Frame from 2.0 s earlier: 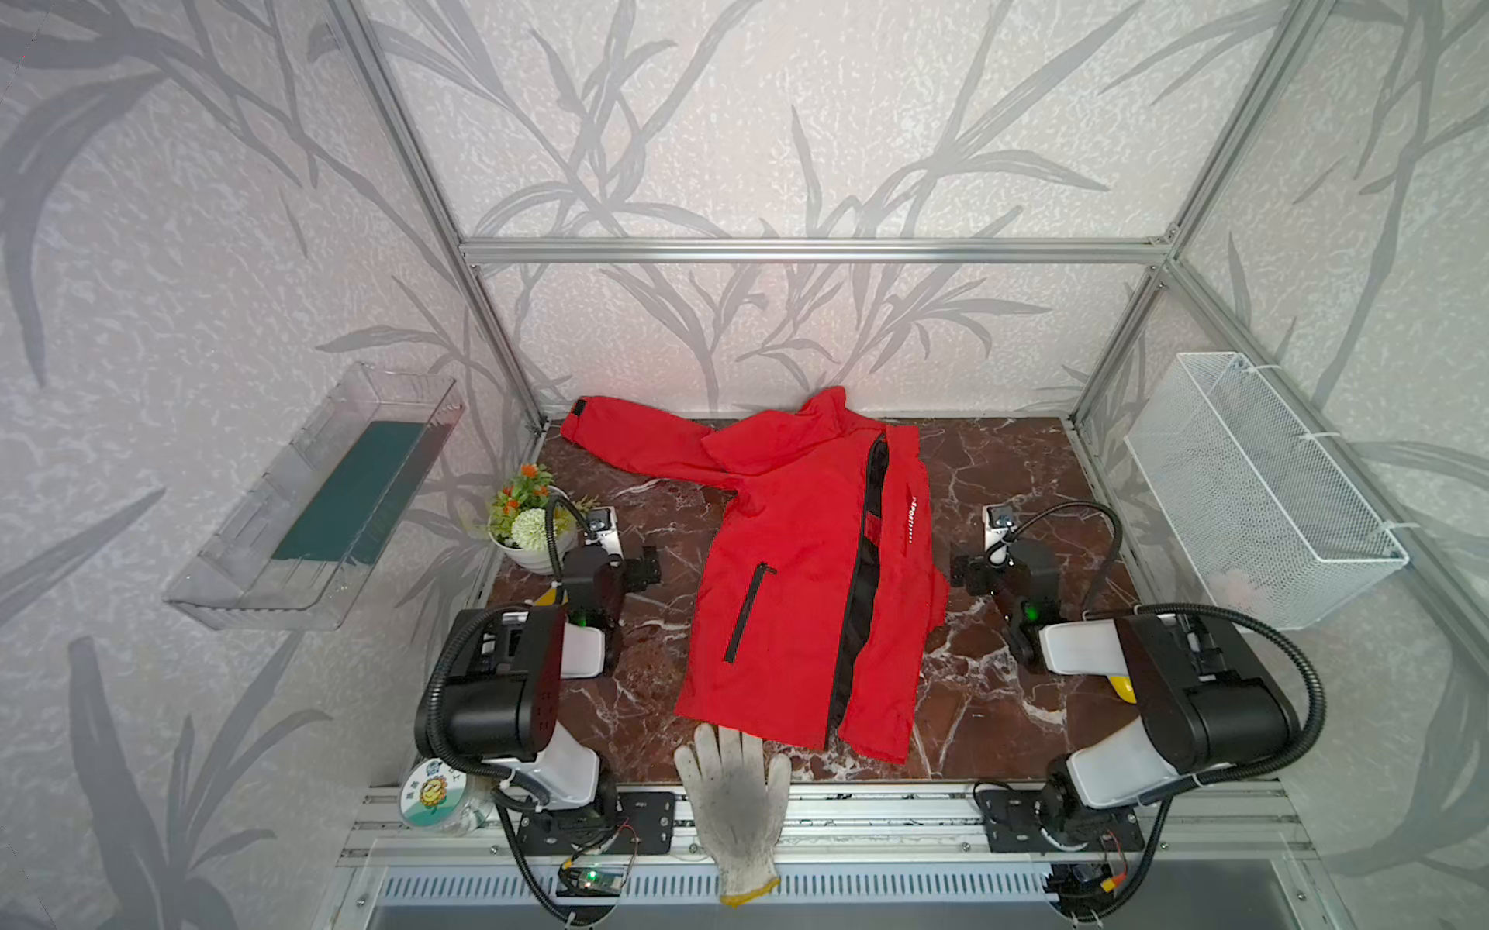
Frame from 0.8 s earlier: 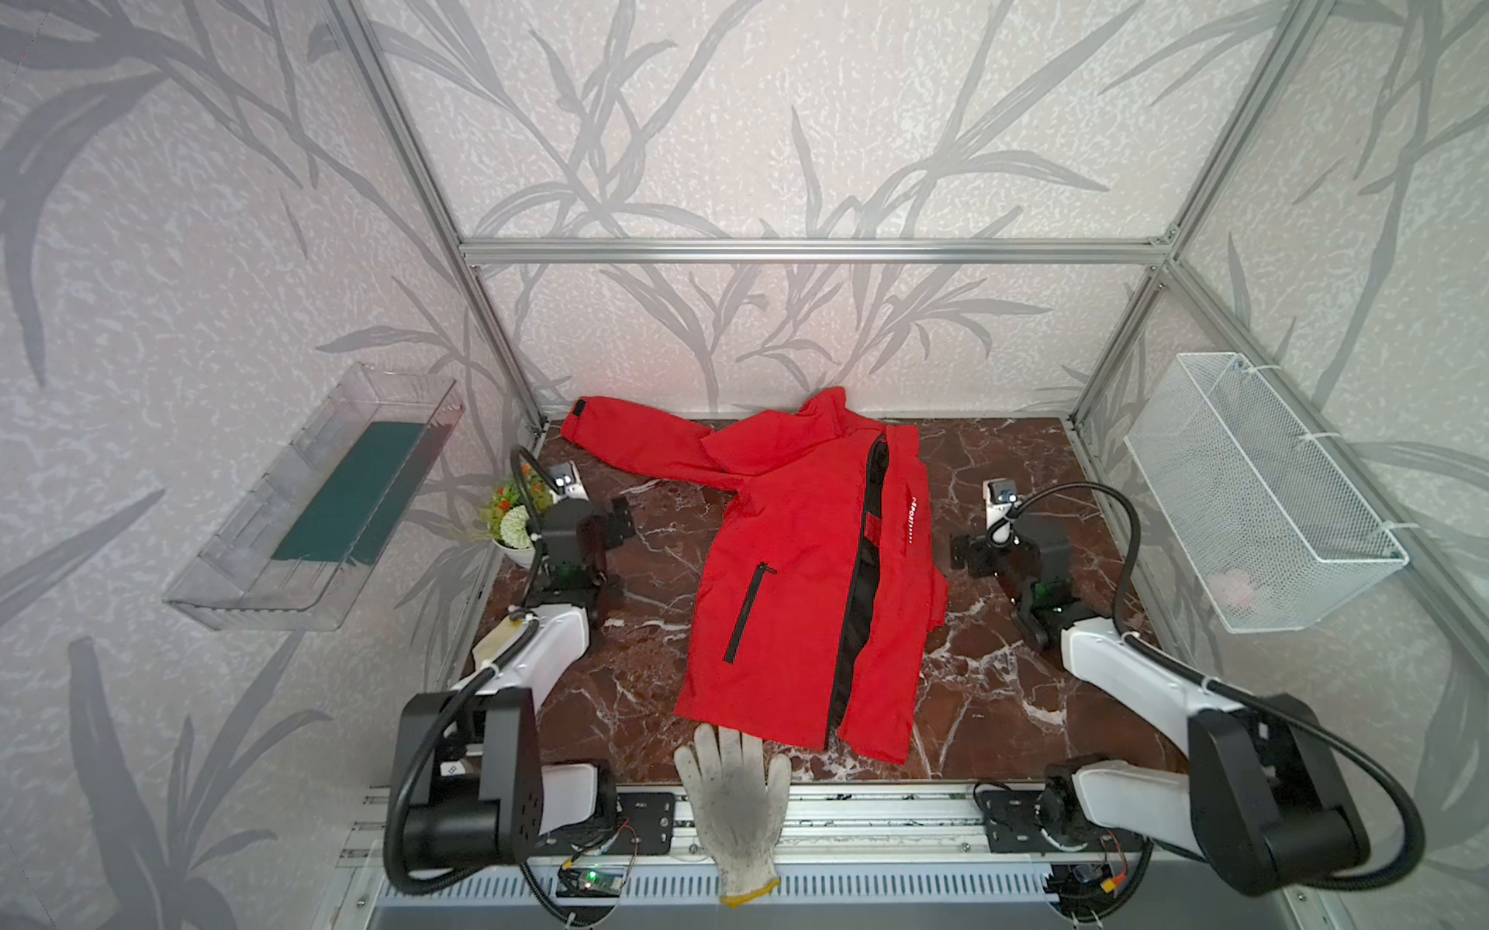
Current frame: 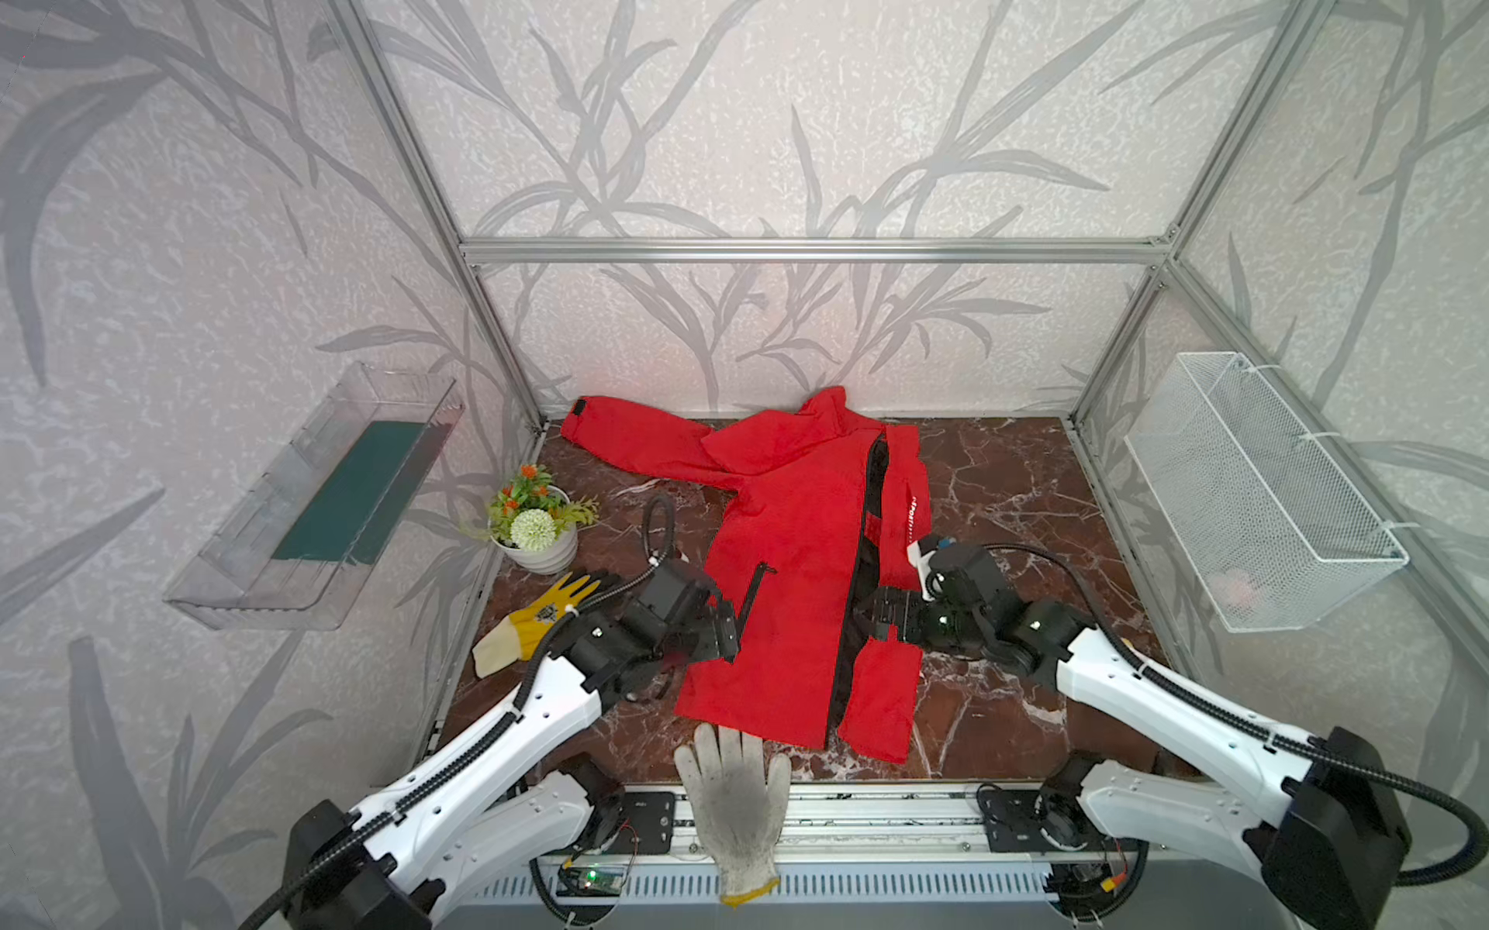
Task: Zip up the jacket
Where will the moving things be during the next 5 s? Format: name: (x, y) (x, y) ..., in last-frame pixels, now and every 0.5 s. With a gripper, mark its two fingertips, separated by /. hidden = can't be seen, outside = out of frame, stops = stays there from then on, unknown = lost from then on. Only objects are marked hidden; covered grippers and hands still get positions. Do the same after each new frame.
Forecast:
left gripper: (728, 611)/(733, 649) (742, 667)/(744, 700) (744, 688)/(742, 718) (764, 695)/(755, 721) (767, 692)/(758, 715) (762, 689)/(751, 709) (758, 691)/(751, 704) (754, 692)/(748, 703) (751, 689)/(747, 698) (777, 669)/(775, 678) (793, 664)/(791, 673)
right gripper: (875, 593)/(870, 630) (847, 635)/(838, 670) (859, 651)/(847, 684) (851, 653)/(839, 684) (838, 660)/(831, 687) (808, 673)/(832, 698) (797, 680)/(828, 700) (807, 685)/(827, 701) (818, 684)/(826, 697) (815, 673)/(819, 682) (807, 659)/(812, 668)

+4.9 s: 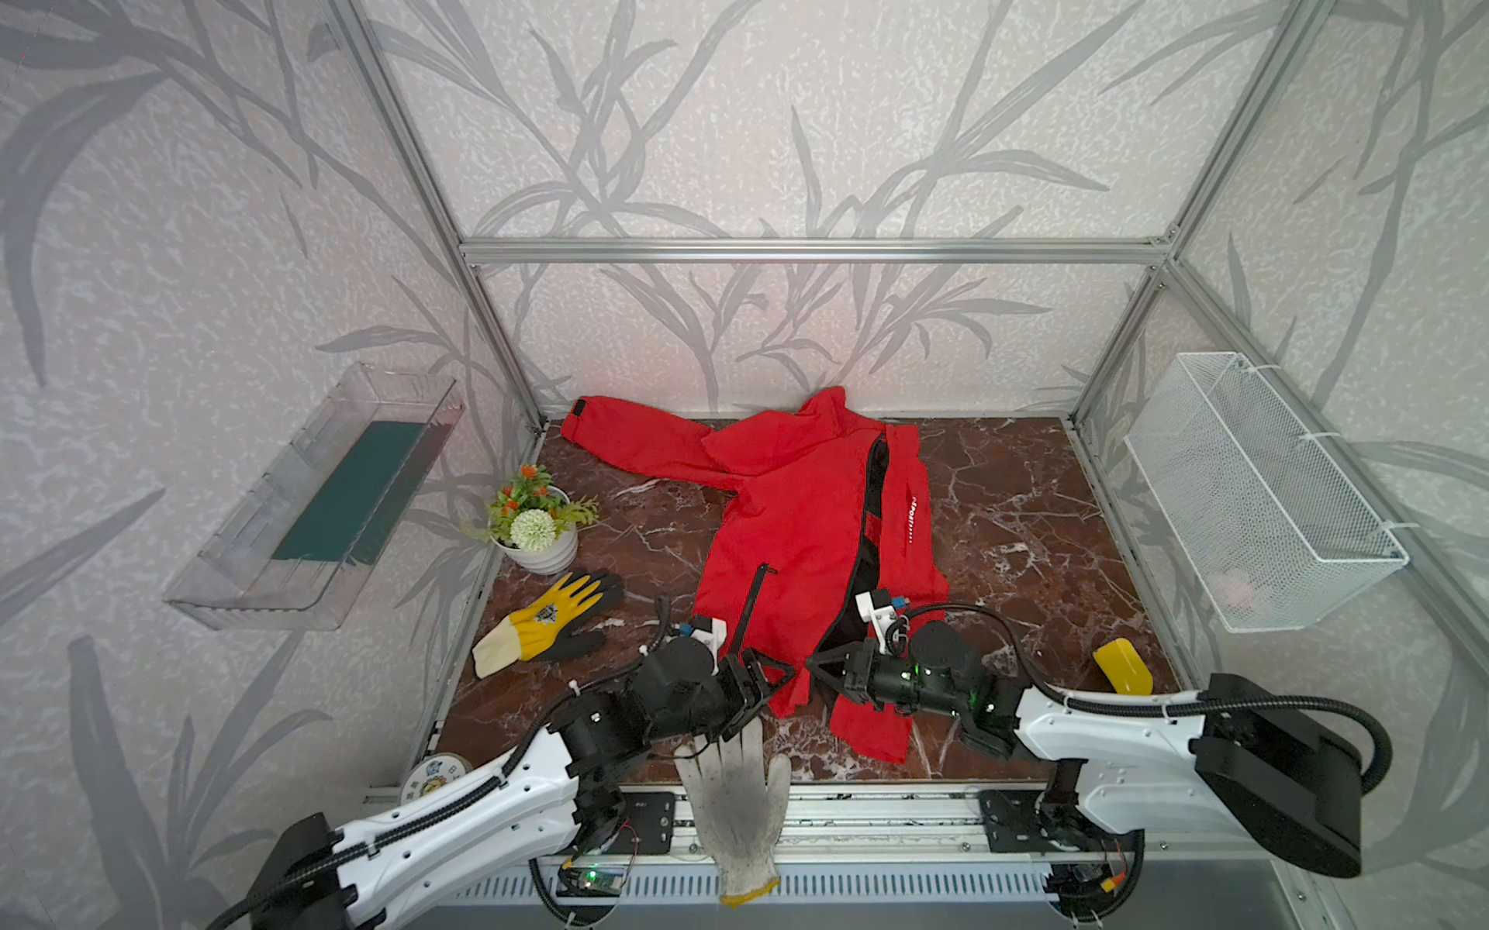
left gripper: (796, 667)/(793, 677) (772, 644)/(772, 653) (786, 660)/(786, 669) (781, 655)/(784, 666) (773, 641)/(782, 666) (765, 638)/(783, 670) (761, 641)/(780, 670) (759, 640)/(775, 664) (760, 635)/(765, 653) (759, 638)/(762, 650) (749, 641)/(752, 650)
right gripper: (807, 660)/(812, 670) (807, 649)/(812, 658) (774, 629)/(779, 639) (774, 619)/(779, 629) (784, 621)/(789, 630) (791, 624)/(796, 634) (779, 619)/(784, 629) (769, 624)/(774, 634) (765, 630)/(772, 643) (761, 630)/(771, 648) (782, 634)/(797, 657)

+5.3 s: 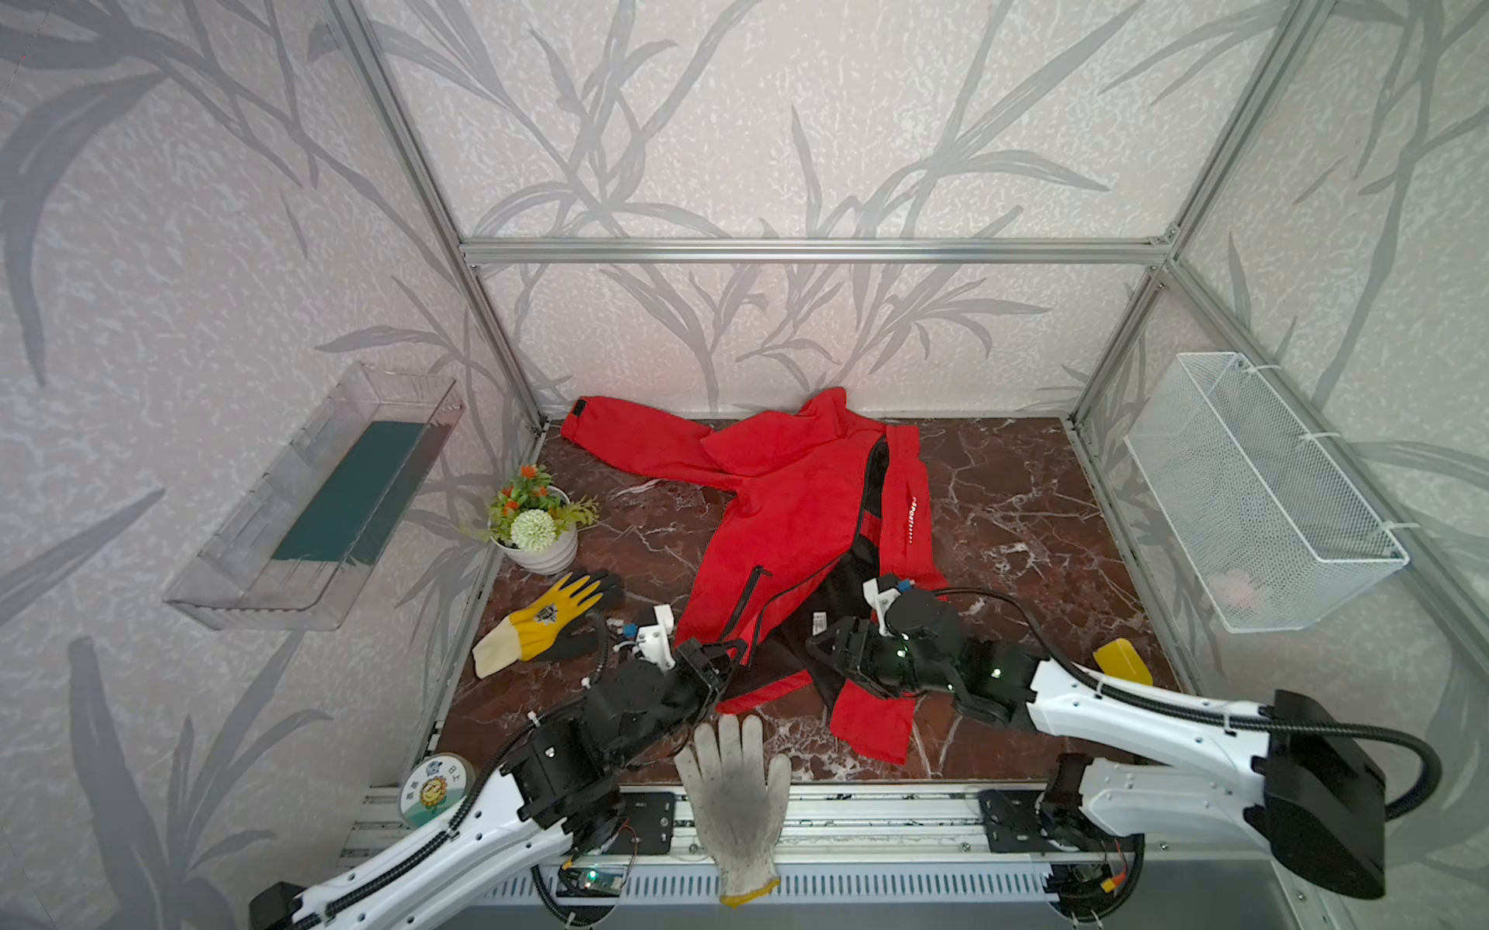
right gripper: (812, 639)/(831, 665) (849, 659)/(849, 690) (825, 685)/(832, 717) (811, 691)/(818, 724) (819, 692)/(825, 726) (828, 697)/(832, 728) (832, 703)/(837, 730) (836, 711)/(840, 730) (840, 716)/(842, 727) (841, 714)/(843, 721) (845, 689)/(847, 696)

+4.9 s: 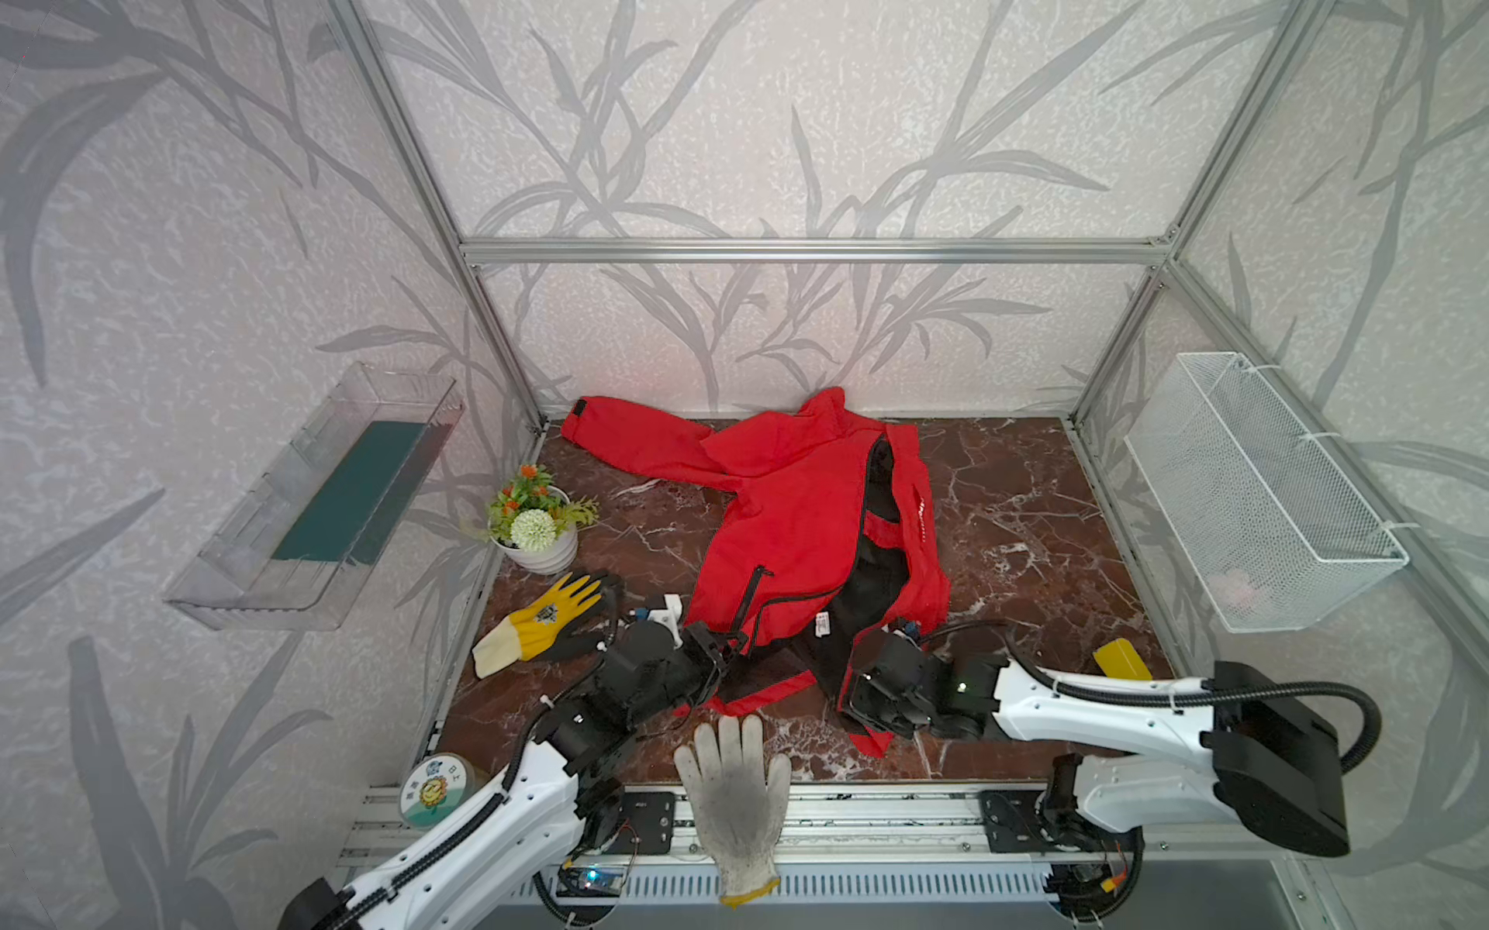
left gripper: (742, 635)/(744, 642) (782, 580)/(784, 587) (814, 515)/(817, 521) (827, 465)/(832, 470) (835, 430)/(840, 435) stops
right gripper: (845, 704)/(847, 711) (867, 627)/(867, 634) (897, 551)/(894, 558) (894, 497)/(892, 504) (894, 477)/(892, 484) (885, 467)/(882, 474) (876, 465)/(874, 472) stops

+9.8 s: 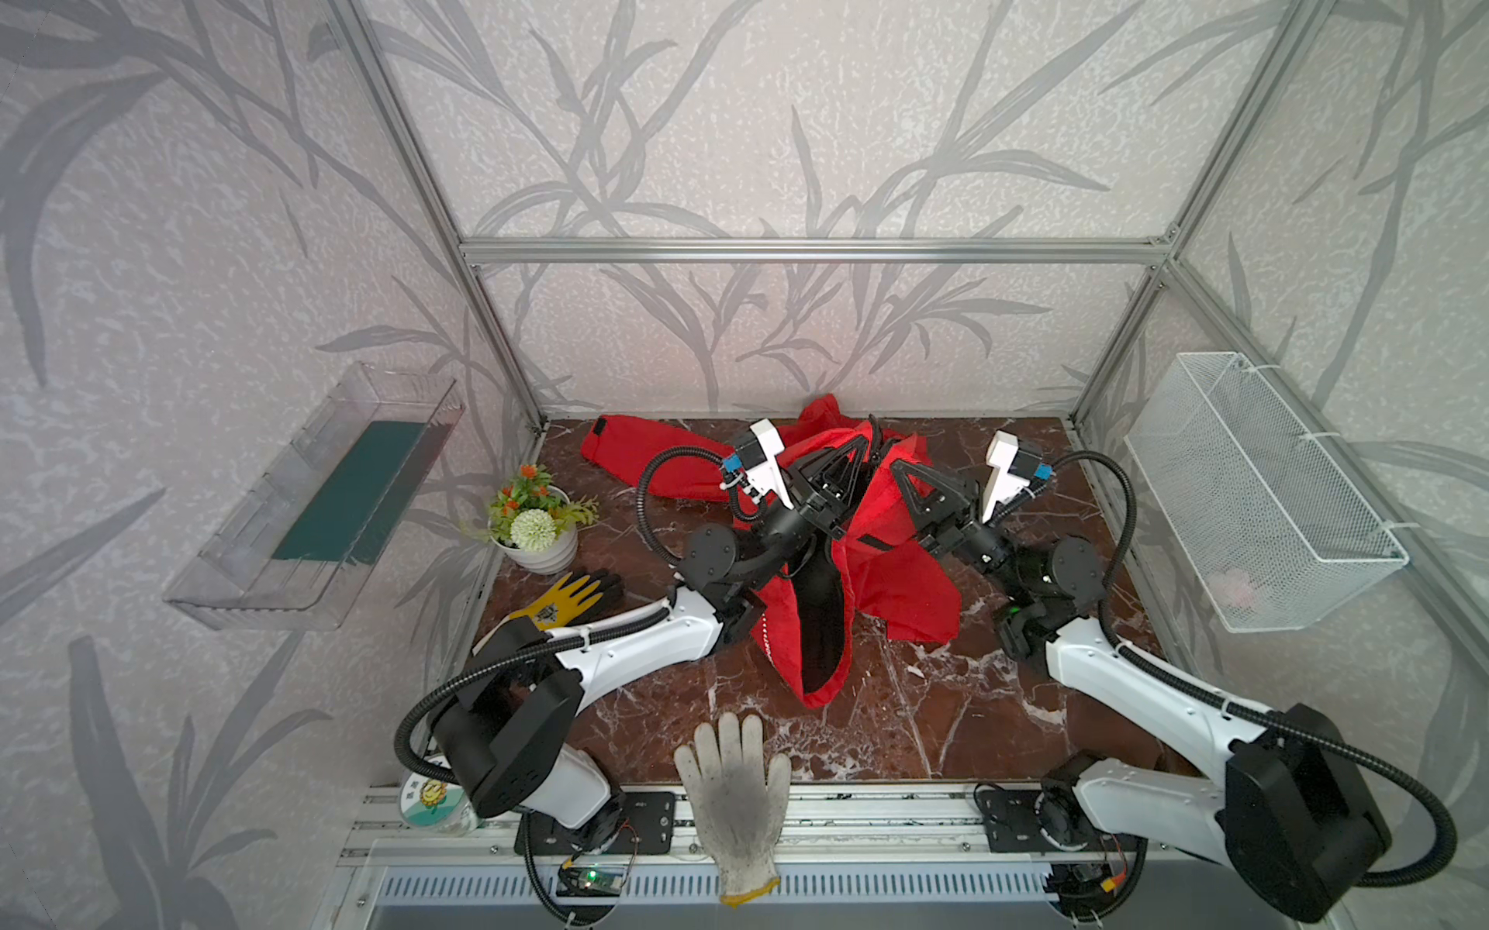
left gripper: (861, 437)/(866, 442) (863, 439)/(868, 444) (866, 441)/(871, 446) (868, 442)/(872, 446) (868, 446)/(872, 450) (864, 445)/(869, 449) (861, 442)/(866, 447) (861, 449)/(866, 454) (863, 457)/(867, 461) (869, 478)/(874, 482) (875, 498)/(879, 502)
right gripper: (893, 460)/(891, 467) (893, 460)/(891, 467) (895, 460)/(893, 467) (896, 460)/(893, 467) (894, 460)/(891, 467) (886, 470)/(884, 477) (884, 466)/(882, 473) (886, 459)/(884, 466) (888, 464)/(886, 471) (895, 486)/(892, 493) (900, 507)/(898, 514)

